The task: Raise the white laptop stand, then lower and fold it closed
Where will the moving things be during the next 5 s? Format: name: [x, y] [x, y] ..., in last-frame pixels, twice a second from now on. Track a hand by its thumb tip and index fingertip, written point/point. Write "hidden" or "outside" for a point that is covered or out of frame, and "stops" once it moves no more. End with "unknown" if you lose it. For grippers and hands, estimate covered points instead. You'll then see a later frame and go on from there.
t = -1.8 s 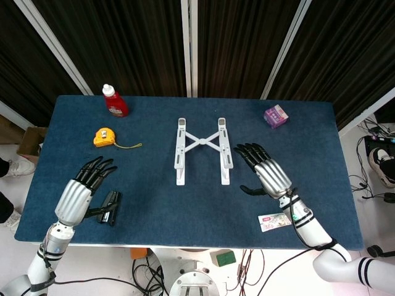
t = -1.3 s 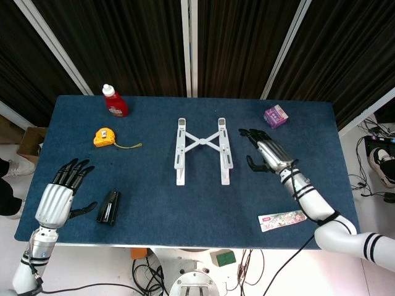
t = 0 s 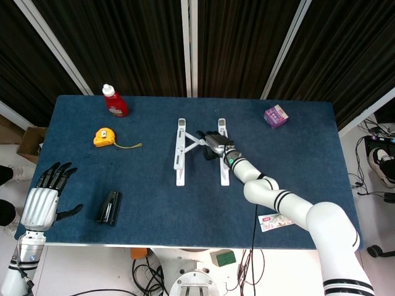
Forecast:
white laptop stand: [203, 150] [203, 178] [209, 195] [209, 195] [203, 194] [195, 191] [197, 186] [199, 181] [200, 177] [199, 178] [197, 179]
left robot hand: [83, 205]/[78, 169] [87, 205]/[83, 168] [91, 205]/[88, 168] [93, 205]/[89, 168] [90, 206]/[86, 170] [87, 208]/[82, 172] stops
right robot hand: [206, 158]/[200, 138] [209, 183]/[198, 163] [226, 198]/[216, 171] [260, 199]/[245, 160] [234, 207]/[212, 168] [213, 186]/[201, 142] [209, 163]/[215, 122] [215, 152]/[225, 115] [219, 152]/[225, 118] [218, 158]/[223, 121] [217, 163]/[222, 124]

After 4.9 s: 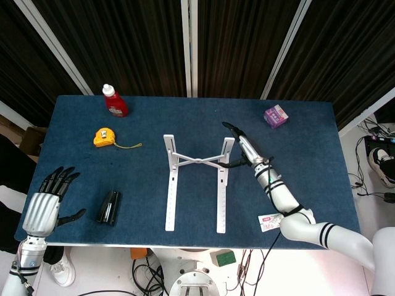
white laptop stand: [197, 179] [197, 179] [198, 179] [198, 179] [198, 179] [198, 179] [198, 179] [198, 179] [198, 179] [197, 187] [196, 192]
left robot hand: [86, 210]/[80, 173] [84, 210]/[78, 175] [87, 210]/[82, 174] [103, 207]/[106, 173] [137, 210]/[147, 179] [175, 208]/[187, 181] [172, 198]/[181, 172] [164, 191]/[172, 166] [119, 188]/[124, 160] [101, 185]/[104, 157] [117, 178]/[125, 148]
right robot hand: [217, 163]/[222, 123] [214, 163]/[219, 127] [215, 164]/[219, 128] [221, 171]/[225, 131] [271, 184]/[279, 138] [281, 186]/[291, 138] [282, 186]/[293, 140] [279, 190]/[288, 146] [238, 180]/[237, 137] [236, 203]/[227, 160] [247, 215]/[233, 179]

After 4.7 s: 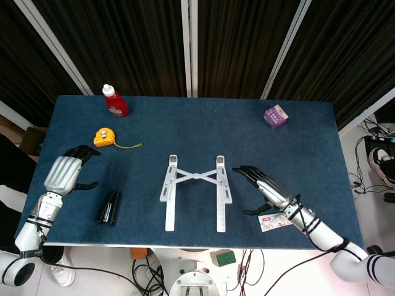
left robot hand: [98, 183]/[101, 154] [130, 175]/[141, 145] [151, 175]/[167, 144] [154, 178]/[170, 148] [156, 178]/[171, 148] [159, 181]/[176, 150] [168, 185]/[185, 157] [173, 189]/[188, 158] [150, 182]/[159, 146] [136, 188]/[141, 151] [127, 186]/[128, 150]
right robot hand: [243, 212]/[232, 169] [251, 217]/[233, 186] [235, 218]/[224, 205] [231, 216]/[222, 203] [223, 215]/[212, 203] [216, 214]/[205, 203] [208, 212]/[197, 202] [201, 213]/[191, 203] [187, 216]/[169, 205] [185, 207]/[167, 196] [187, 210]/[165, 197]

